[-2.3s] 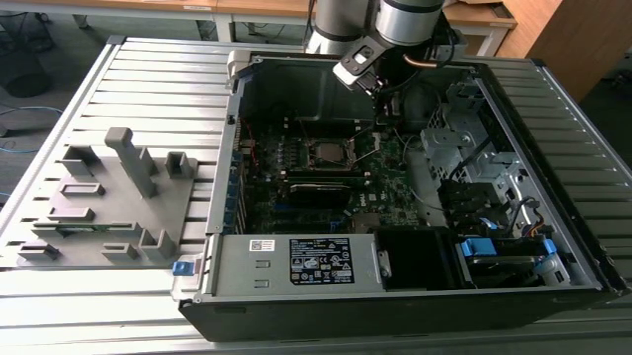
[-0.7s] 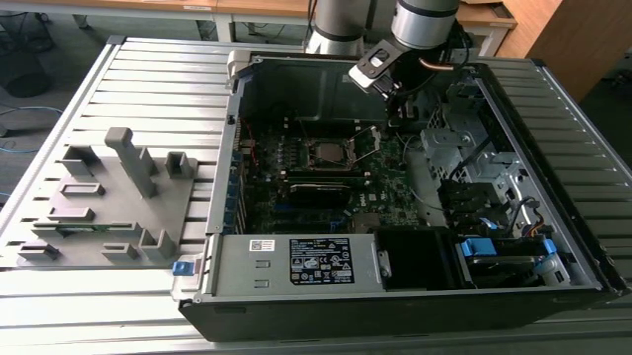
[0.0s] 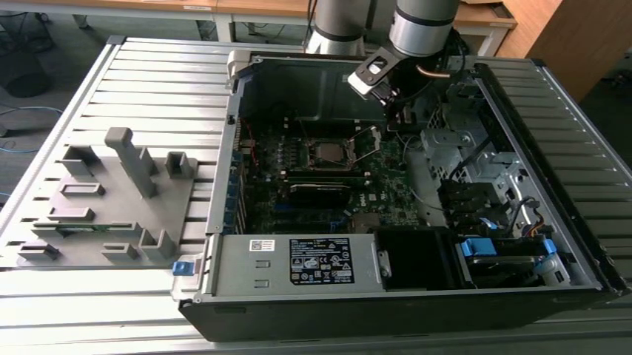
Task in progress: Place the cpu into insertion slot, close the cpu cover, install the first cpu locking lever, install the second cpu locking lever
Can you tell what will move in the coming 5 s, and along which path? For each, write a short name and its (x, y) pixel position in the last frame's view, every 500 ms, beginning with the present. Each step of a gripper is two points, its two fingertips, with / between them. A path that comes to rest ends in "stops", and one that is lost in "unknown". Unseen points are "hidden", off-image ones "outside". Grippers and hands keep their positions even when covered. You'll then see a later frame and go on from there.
metal cpu socket cover: (365, 145) (365, 145) (365, 145) (364, 144) (363, 144) (361, 143) (359, 142) (357, 142) (354, 141) stops
gripper: (390, 134)/(390, 134) (390, 135)/(390, 134) (390, 135)/(390, 135) (389, 135)/(389, 135) (385, 135)/(385, 135) (380, 135)/(380, 135) (376, 135)/(376, 135) (374, 135)/(374, 135) (370, 135)/(370, 135) stops

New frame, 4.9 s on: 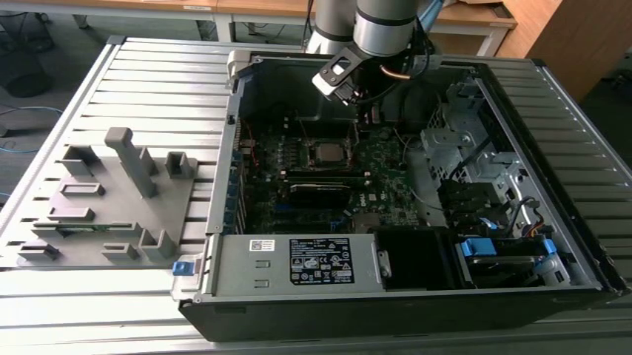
gripper: (365, 136)/(365, 135) (365, 136)/(365, 135) (364, 136)/(364, 135) (361, 136)/(361, 136) (357, 136)/(357, 136) (351, 136)/(351, 136) (349, 136)/(349, 136) (349, 136)/(349, 136) (347, 137)/(347, 137) stops

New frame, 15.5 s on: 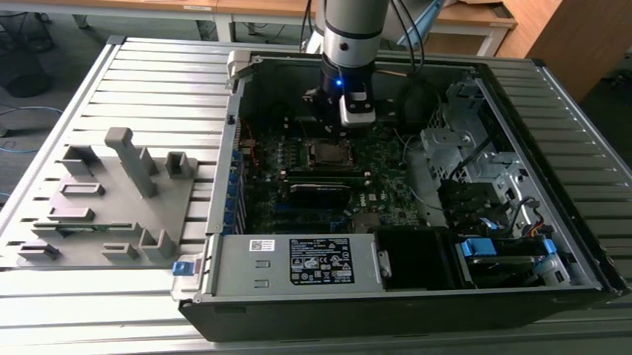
gripper: (339, 141)/(339, 141) (339, 141)/(339, 141) (338, 142)/(338, 142) (338, 142)/(338, 142) (338, 143)/(338, 143) (339, 145)/(339, 145) (338, 146)/(338, 146) (336, 146)/(336, 146) (330, 146)/(330, 146) (327, 147)/(327, 147) (323, 147)/(322, 147)

